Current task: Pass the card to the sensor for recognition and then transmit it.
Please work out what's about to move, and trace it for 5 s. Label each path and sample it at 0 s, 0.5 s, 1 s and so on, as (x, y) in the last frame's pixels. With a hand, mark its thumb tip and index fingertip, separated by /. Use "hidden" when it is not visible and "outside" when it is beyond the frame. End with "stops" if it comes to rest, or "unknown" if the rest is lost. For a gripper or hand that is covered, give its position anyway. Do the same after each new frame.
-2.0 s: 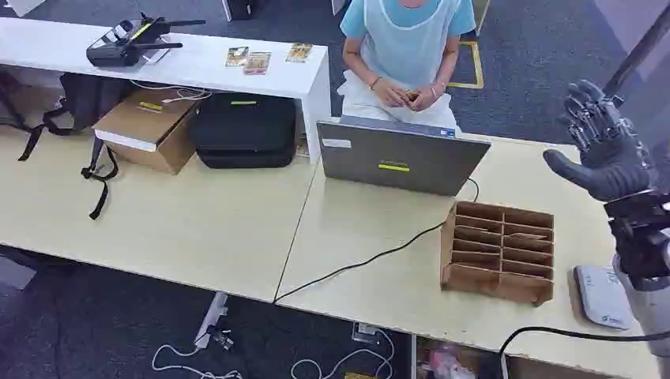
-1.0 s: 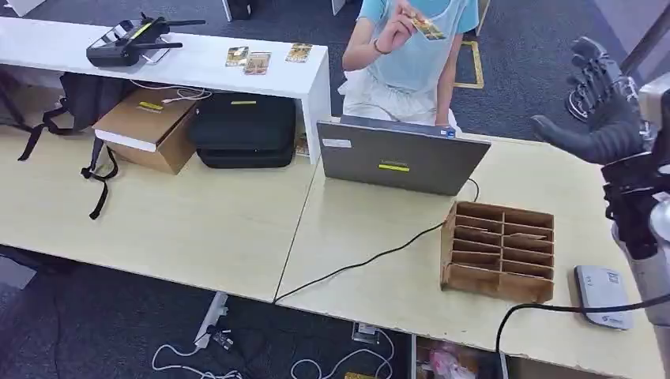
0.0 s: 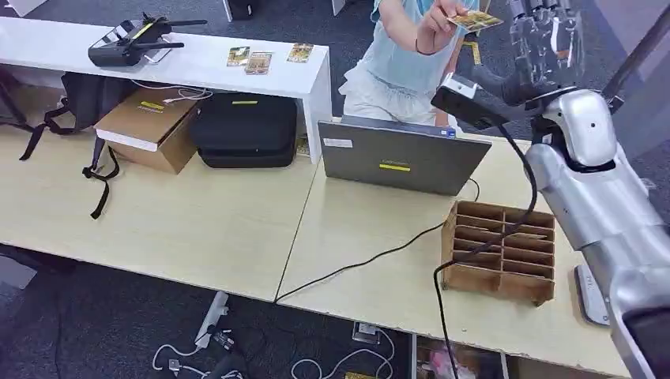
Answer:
yellow printed card: (475, 20) (473, 44) (482, 53) (498, 47) (567, 45) (622, 44) hidden hidden hidden (630, 265) (638, 286)
right robot hand: (475, 71)/(508, 0) (483, 80)/(497, 0) (484, 72)/(487, 8) (504, 51)/(509, 34) (571, 53)/(578, 36) (624, 54)/(633, 38) outside outside outside (635, 267)/(651, 254) (644, 287)/(659, 276)
human hand on the left: (454, 23)/(465, 12) (452, 40)/(462, 30) (464, 49)/(475, 40) (459, 59)/(467, 52) (422, 91)/(420, 92) (392, 117)/(383, 125) stops
human hand on the right: (437, 132)/(441, 140) (437, 132)/(441, 140) (437, 132)/(441, 140) (439, 132)/(444, 141) (448, 134)/(452, 142) (454, 135)/(460, 143) stops

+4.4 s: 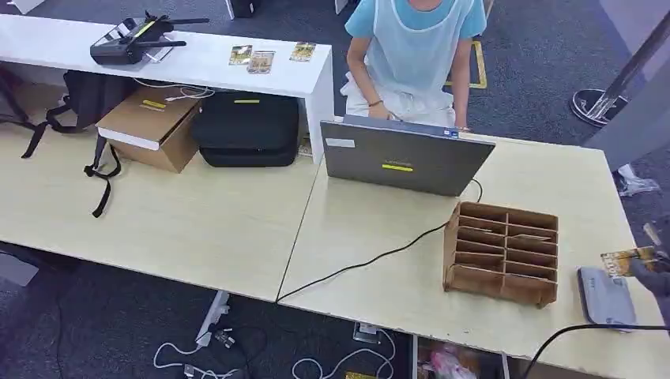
yellow printed card: (628, 261) (636, 282) (645, 303) (649, 308) (643, 297) (638, 297) (621, 276) (596, 203) (570, 106) (498, 60) (466, 58)
right robot hand: (633, 263)/(649, 249) (643, 283)/(657, 272) (652, 304)/(665, 295) (655, 308)/(668, 299) (649, 300)/(665, 290) (642, 299)/(658, 288) (625, 279)/(643, 268) (602, 209)/(617, 195) (577, 116)/(585, 99) (506, 66)/(514, 49) (474, 62)/(479, 42)
human hand on the left: (396, 118)/(388, 126) (396, 118)/(388, 126) (396, 118)/(388, 126) (396, 118)/(388, 126) (396, 118)/(388, 126) (396, 118)/(388, 126) (396, 118)/(388, 126) (410, 105)/(406, 113) (434, 84)/(436, 93) (461, 65)/(465, 76) (454, 68)/(463, 79)

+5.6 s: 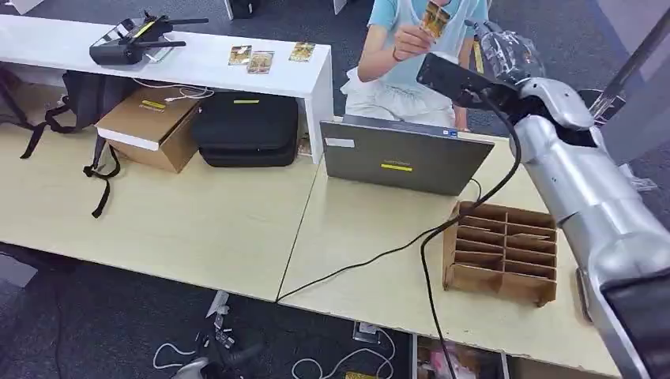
yellow printed card: (436, 21) (301, 42) (297, 47) stops
right robot hand: (459, 75)/(467, 22) (530, 68)/(579, 13) (552, 157)/(600, 90) (566, 239)/(612, 164) (551, 293)/(583, 224) (555, 312)/(586, 244) (535, 310)/(559, 245) (532, 314)/(554, 251) (529, 318)/(550, 257) (523, 321)/(544, 260) (517, 318)/(537, 258)
human hand on the left: (427, 34)/(433, 39) (297, 29)/(291, 37) (344, 74)/(338, 81) (383, 111)/(378, 118) (395, 117)/(388, 125) stops

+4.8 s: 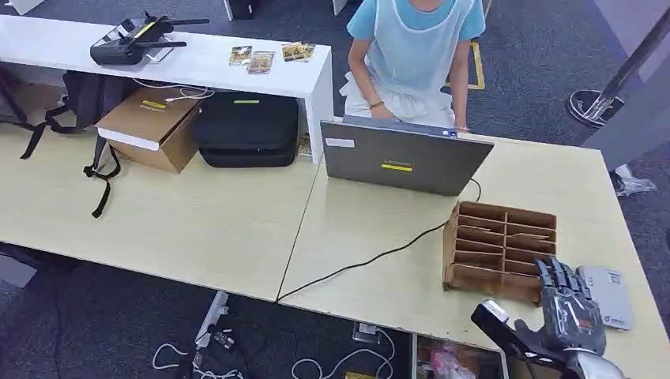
yellow printed card: (524, 276) (524, 276) (524, 276) (524, 276) (524, 276) (524, 276) (524, 276) (524, 276) (528, 280) (535, 282) (559, 240)
right robot hand: (518, 321)/(538, 261) (514, 313)/(536, 253) (510, 308)/(530, 249) (507, 303)/(524, 245) (497, 292)/(516, 234) (503, 297)/(522, 239) (512, 304)/(534, 246) (516, 300)/(535, 248) (525, 289)/(530, 269) (532, 287)/(535, 275) (560, 242)/(567, 231)

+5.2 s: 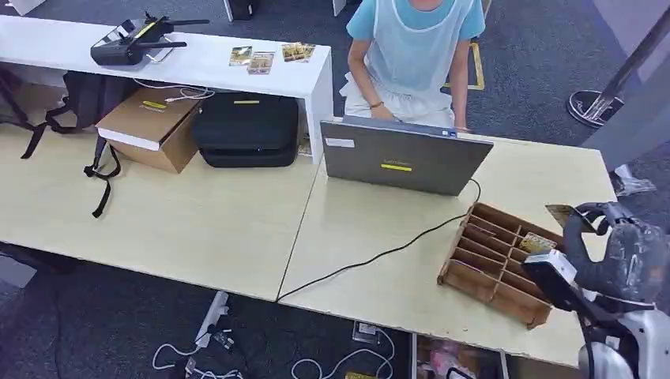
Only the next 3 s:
yellow printed card: (569, 219) (500, 87) (422, 59) (400, 73) (402, 90) (404, 106) (405, 116)
right robot hand: (574, 220)/(582, 209) (503, 87)/(509, 75) (418, 56)/(423, 42) (402, 67)/(409, 47) (436, 74)/(462, 30) (469, 82)/(515, 12) (489, 86)/(546, 2)
human hand on the left: (395, 117)/(388, 125) (395, 116)/(388, 124) (406, 64)/(410, 73) (389, 66)/(393, 84) (393, 85)/(393, 98) (397, 103)/(393, 111) (399, 114)/(394, 119)
human hand on the right: (455, 135)/(461, 143) (452, 135)/(458, 143) (450, 135)/(455, 143) (450, 135)/(455, 143) (447, 134)/(452, 143) stops

